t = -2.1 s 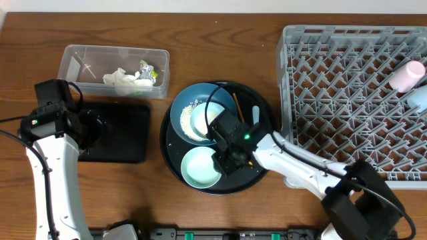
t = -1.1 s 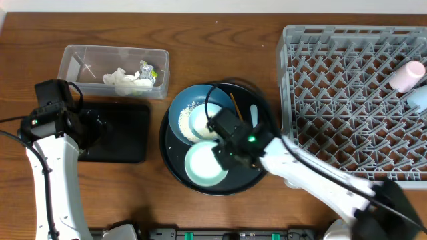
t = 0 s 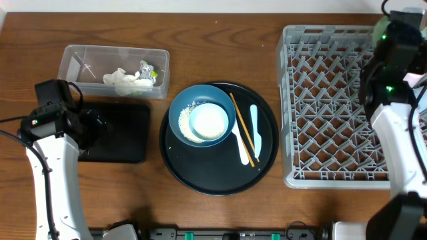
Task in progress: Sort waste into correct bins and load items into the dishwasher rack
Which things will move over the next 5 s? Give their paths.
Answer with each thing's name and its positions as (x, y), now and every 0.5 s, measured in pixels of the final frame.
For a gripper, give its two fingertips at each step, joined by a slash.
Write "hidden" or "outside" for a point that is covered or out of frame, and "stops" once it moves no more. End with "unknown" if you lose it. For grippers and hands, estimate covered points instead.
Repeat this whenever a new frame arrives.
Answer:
light green bowl: (388, 32) (408, 38) (404, 51) (392, 54) (376, 63) stops
robot's left gripper: (73, 154)/(101, 129) (73, 154)/(101, 129) (73, 154)/(101, 130) (73, 153)/(101, 129) (73, 153)/(101, 128) (73, 153)/(101, 129) (74, 153)/(101, 129) (95, 135)/(124, 118) (175, 102)/(206, 103) (212, 112)/(233, 117) (213, 117)/(231, 121)
robot's right gripper: (426, 40)/(426, 40) (426, 41)/(426, 41) (416, 51)/(416, 51) (394, 50)/(394, 50) (362, 59)/(387, 51) (351, 62)/(380, 56) (275, 91)/(295, 84) (240, 116)/(262, 108) (295, 109)/(321, 111) (315, 116)/(342, 121) (315, 116)/(342, 121)

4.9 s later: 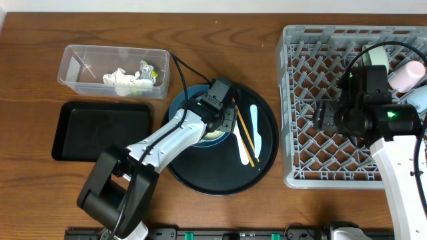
light blue bowl: (208, 122) (204, 121) (202, 119) hidden hidden hidden (133, 113) (131, 112) (131, 112) (128, 112) (126, 111)
robot's left gripper: (212, 115)/(232, 119) (216, 120)/(226, 122) (220, 122)/(221, 122) (215, 124)/(215, 124) (172, 108)/(172, 108) (135, 106)/(135, 106) (129, 105)/(129, 105) (124, 104)/(124, 104) (124, 104)/(124, 104) (120, 104)/(120, 103) (117, 101)/(117, 100)

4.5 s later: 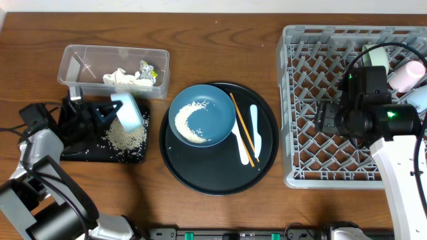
light blue bowl: (127, 112) (126, 111) (123, 108) (138, 112) (163, 120) (196, 136) (216, 150) (218, 152) (219, 151) (221, 150) (230, 155)
dark blue plate: (202, 115) (202, 115) (202, 115) (202, 115) (202, 115) (202, 115) (203, 125) (206, 139) (196, 136) (181, 131) (180, 131)
robot's left gripper: (120, 103)/(120, 103) (117, 101)/(116, 101) (114, 97)/(114, 97) (116, 94)/(116, 93) (149, 99)/(150, 98) (217, 139)/(217, 139) (241, 161)/(242, 161) (241, 161)/(242, 161) (241, 160)/(242, 160) (243, 153)/(243, 153) (249, 163)/(250, 163)

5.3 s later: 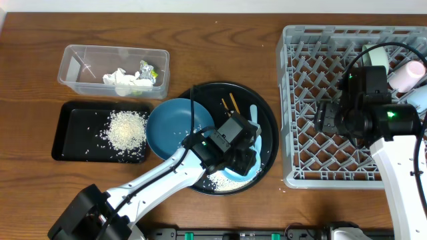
light blue bowl: (240, 161) (239, 162) (238, 162) (238, 162) (262, 134) (301, 87) (340, 40) (370, 41) (363, 49) (357, 51) (350, 49)
robot's left gripper: (246, 157)/(257, 163) (206, 140)/(220, 144) (146, 139)/(163, 134) (133, 140)/(149, 133) stops
robot's right gripper: (317, 118)/(343, 123) (293, 122)/(319, 119) (252, 145)/(271, 134) (246, 153)/(260, 146) (254, 151)/(254, 151) (294, 93)/(294, 93) (377, 44)/(377, 44) (380, 46)/(380, 46) (372, 52)/(372, 52) (367, 52)/(367, 52) (357, 50)/(357, 50)

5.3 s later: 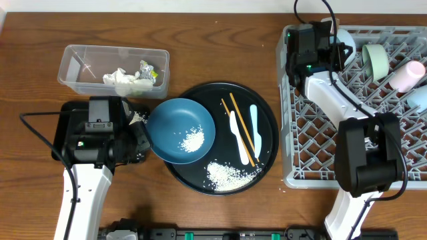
light blue bowl: (342, 47) (323, 53) (320, 58) (316, 63) stops
dark blue plate: (181, 131) (181, 131) (181, 131) (181, 131) (181, 131) (180, 131) (175, 136) (173, 137) (168, 129) (148, 122) (122, 119)
robot's left gripper: (133, 142)/(149, 135) (133, 142)/(149, 135) (133, 143)/(149, 135) (132, 143)/(151, 135) (169, 133)/(189, 134) (201, 153)/(219, 160) (206, 154)/(208, 155) (208, 151)/(208, 151) (204, 136)/(205, 137) (163, 120)/(164, 120) (135, 107)/(136, 106)
robot's right gripper: (350, 50)/(350, 50) (319, 57)/(324, 56) (308, 74)/(328, 70) (323, 69)/(353, 70) (335, 89)/(367, 98) (331, 96)/(362, 104) stops

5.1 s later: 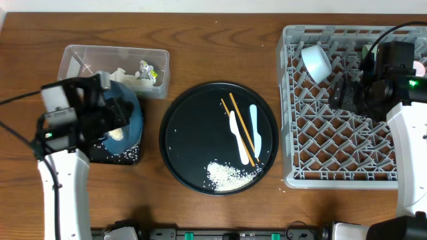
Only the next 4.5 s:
dark blue plate: (117, 118) (115, 111) (112, 108) (109, 109) (107, 109) (108, 107) (107, 104) (105, 102) (109, 96) (115, 91)
robot's left gripper: (130, 104)/(131, 104) (111, 95)/(111, 95) (99, 94)/(99, 94) (89, 92)/(89, 92) (89, 92)/(88, 92) (89, 90)/(89, 90) (90, 87)/(90, 87) (89, 83)/(89, 83) (97, 80)/(97, 80) (135, 78)/(135, 78)

